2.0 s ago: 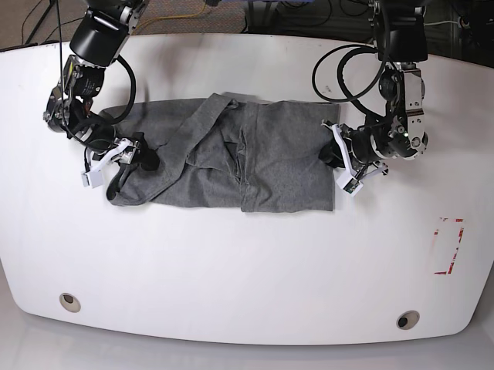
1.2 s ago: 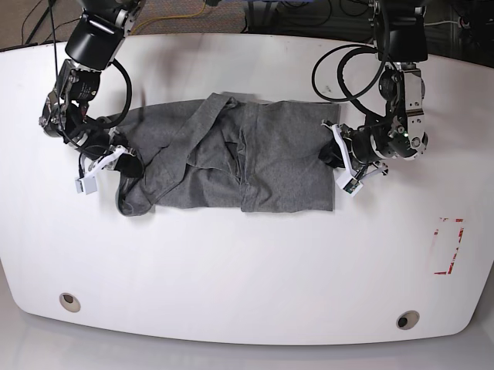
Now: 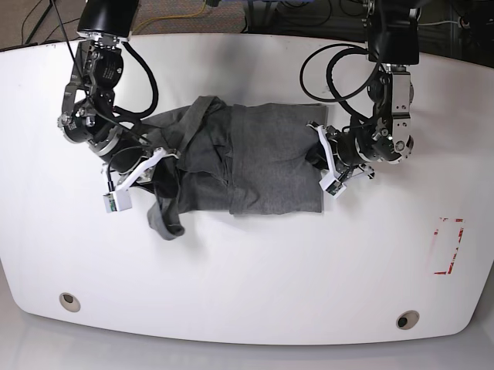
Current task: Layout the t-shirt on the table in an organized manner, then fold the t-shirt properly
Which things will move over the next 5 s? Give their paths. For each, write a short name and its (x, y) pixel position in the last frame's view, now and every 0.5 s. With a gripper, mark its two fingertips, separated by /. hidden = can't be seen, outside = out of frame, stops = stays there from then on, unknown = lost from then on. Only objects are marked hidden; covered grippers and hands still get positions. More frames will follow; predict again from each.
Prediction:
grey t-shirt: (238, 160) (249, 160) (242, 160) (240, 160) (239, 159) (242, 158) (250, 157) stops
robot's left gripper: (312, 162)/(307, 157) (305, 164)/(299, 160) (291, 164)/(286, 160) (291, 164)/(286, 160) (291, 164)/(286, 160) (294, 166)/(289, 161) (326, 192)/(312, 181) (409, 207)/(381, 198) outside/(482, 179) outside outside/(492, 160)
robot's right gripper: (178, 198)/(177, 198) (236, 198)/(235, 199) (259, 208)/(258, 208) (261, 204)/(260, 204) (290, 195)/(264, 200) (293, 198)/(260, 207) (274, 211)/(240, 223) (270, 214)/(236, 228) (320, 203)/(288, 229) (319, 186)/(300, 209) (301, 202)/(301, 203)

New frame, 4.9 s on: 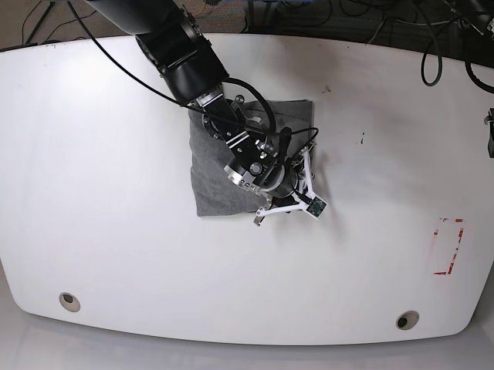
robot's left gripper: outside/(492, 160) outside/(485, 160) outside/(475, 160) (492, 162)/(468, 157) (420, 160)/(395, 148) (336, 167)/(322, 157) (291, 148)/(282, 141) (318, 136)/(310, 129) (332, 167)/(325, 160) (325, 226)/(317, 217) (280, 167)/(273, 158)
robot's right gripper: (306, 199)/(303, 202) (302, 218)/(301, 219) (307, 227)/(306, 228) (325, 203)/(291, 230) (303, 188)/(264, 217) (236, 204)/(222, 212) (228, 210)/(223, 213) (225, 193)/(220, 195) (205, 166)/(200, 169) (202, 170)/(196, 173) (206, 197)/(201, 199)

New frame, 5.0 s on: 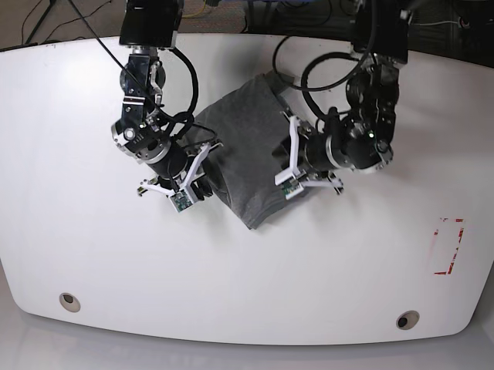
grey t-shirt: (259, 150) (264, 147) (269, 151) (266, 150) (263, 149) (262, 149) (261, 150) (261, 150) (261, 150) (298, 142) (352, 136)
robot's left gripper: (280, 167)/(273, 158) (283, 129)/(276, 121) (310, 151)/(303, 144) (331, 175)/(324, 167) (379, 210)/(370, 203) (439, 201)/(429, 197) (385, 198)/(375, 192) (271, 211)/(260, 206) (227, 174)/(217, 169) (246, 156)/(237, 152) (347, 143)/(339, 139)
robot's right gripper: (206, 197)/(201, 199) (216, 180)/(211, 182) (215, 156)/(210, 158) (207, 152)/(202, 154) (213, 198)/(207, 201) (225, 195)/(220, 197) (214, 219)/(208, 221) (162, 224)/(156, 227) (105, 208)/(99, 210) (92, 198)/(85, 199) (95, 198)/(88, 199)

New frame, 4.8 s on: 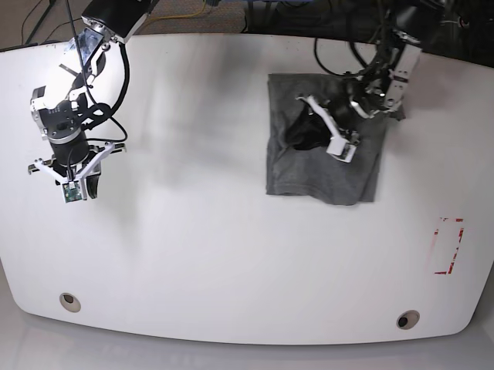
grey t-shirt: (326, 137) (390, 133) (453, 129) (470, 129) stops
robot's left gripper: (304, 147)/(296, 143) (392, 139)/(385, 134) (440, 138)/(432, 134) (472, 149)/(465, 145) (463, 189)/(455, 184) (400, 211)/(389, 206) (359, 158)/(348, 152) (347, 73)/(339, 69) outside outside outside
robot's right gripper: (91, 198)/(85, 199) (102, 195)/(96, 196) (107, 184)/(100, 185) (113, 181)/(107, 182) (121, 184)/(115, 185) (138, 176)/(133, 178) (131, 140)/(125, 141) (137, 90)/(132, 91) (140, 28)/(134, 29) outside outside

